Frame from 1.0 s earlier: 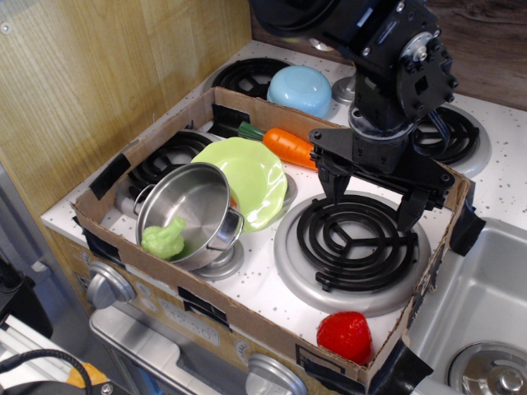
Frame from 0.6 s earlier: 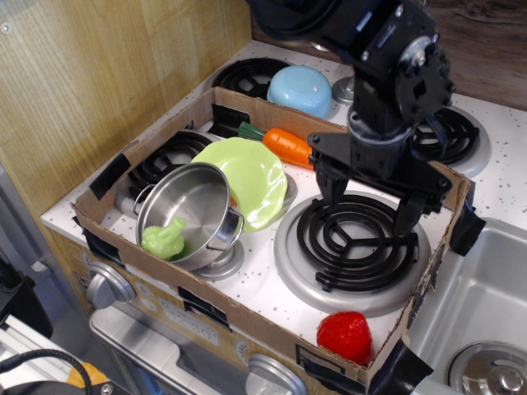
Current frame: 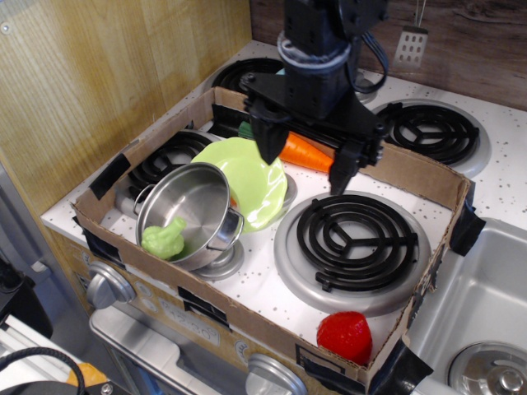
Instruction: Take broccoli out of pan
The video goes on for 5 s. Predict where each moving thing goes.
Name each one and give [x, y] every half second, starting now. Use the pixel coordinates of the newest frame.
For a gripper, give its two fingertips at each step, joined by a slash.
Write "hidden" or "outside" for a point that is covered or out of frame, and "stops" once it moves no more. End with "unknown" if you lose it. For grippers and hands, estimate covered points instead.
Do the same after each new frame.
light green toy broccoli: [164, 239] [164, 239] [164, 239] [164, 239] [165, 242] [166, 239] [162, 207] [245, 203] [324, 199] [354, 220] [349, 261]
black robot gripper: [269, 163]/[337, 195] [205, 156]/[255, 194] [156, 188]/[194, 227] [158, 205]/[187, 244] [163, 221]/[189, 255] [167, 229]/[176, 244] [160, 192]/[169, 204] [241, 186]/[253, 198] [318, 183]/[331, 194] [347, 205]/[364, 216] [347, 246]/[366, 261]

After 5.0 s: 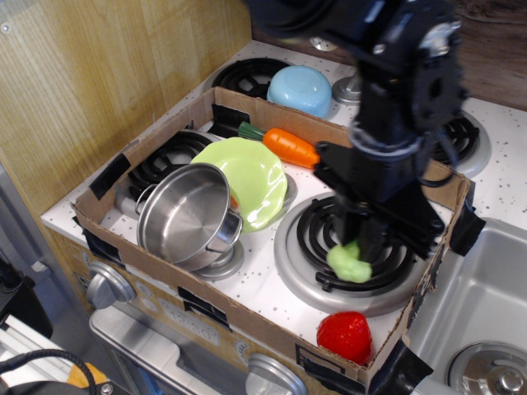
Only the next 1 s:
light green toy broccoli: [349, 261] [295, 275] [248, 289]
black robot gripper: [347, 246]/[366, 261] [300, 247]/[332, 274] [268, 240]/[321, 286]

